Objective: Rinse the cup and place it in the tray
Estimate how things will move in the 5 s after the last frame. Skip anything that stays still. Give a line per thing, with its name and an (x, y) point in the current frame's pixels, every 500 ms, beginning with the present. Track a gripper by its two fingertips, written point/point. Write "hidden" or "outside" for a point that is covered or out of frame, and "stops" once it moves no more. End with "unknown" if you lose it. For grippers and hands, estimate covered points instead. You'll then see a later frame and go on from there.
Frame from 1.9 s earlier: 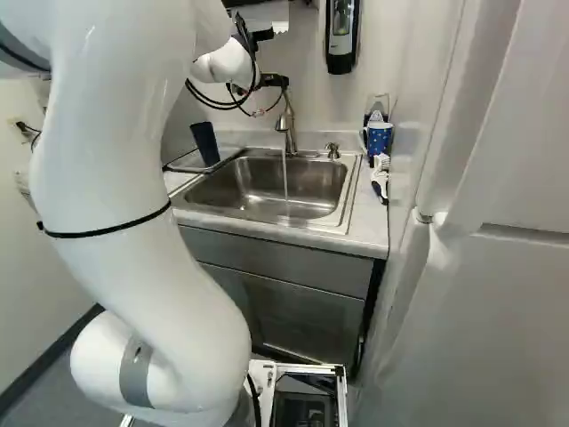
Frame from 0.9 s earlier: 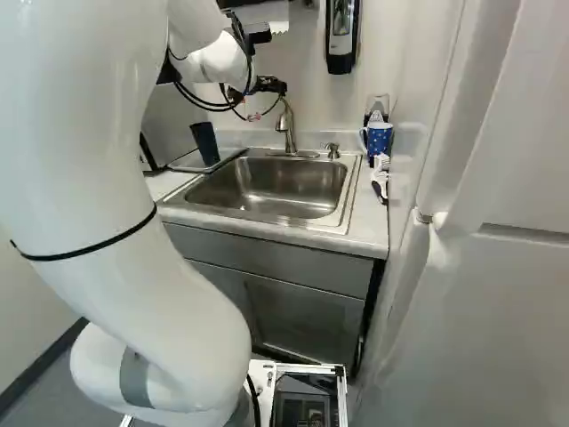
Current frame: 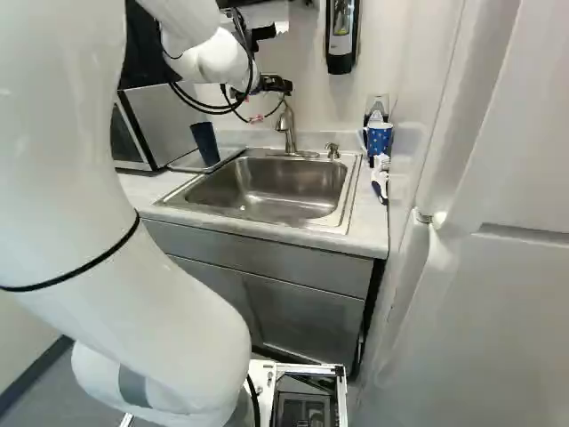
metal faucet handle: (286, 104) (286, 104) (286, 104) (286, 104) (286, 104) (286, 104) (287, 103) (288, 102) (294, 99) (298, 98) (297, 97)
black gripper with orange fingertips: (246, 99)/(288, 93) (251, 101)/(295, 95) (254, 112)/(300, 106) (251, 132)/(296, 127) (248, 151)/(293, 149) (246, 159)/(292, 157) stops

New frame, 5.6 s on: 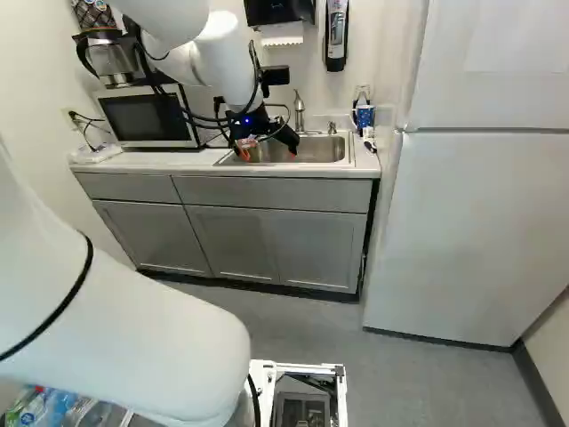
black gripper with orange fingertips: (247, 160)/(292, 158) (247, 160)/(292, 158) (247, 160)/(292, 158) (247, 163)/(292, 161) (247, 167)/(292, 165) (247, 172)/(292, 170) (248, 181)/(292, 177) (246, 188)/(289, 185) (244, 197)/(286, 194) (242, 205)/(284, 201) (241, 210)/(283, 205)

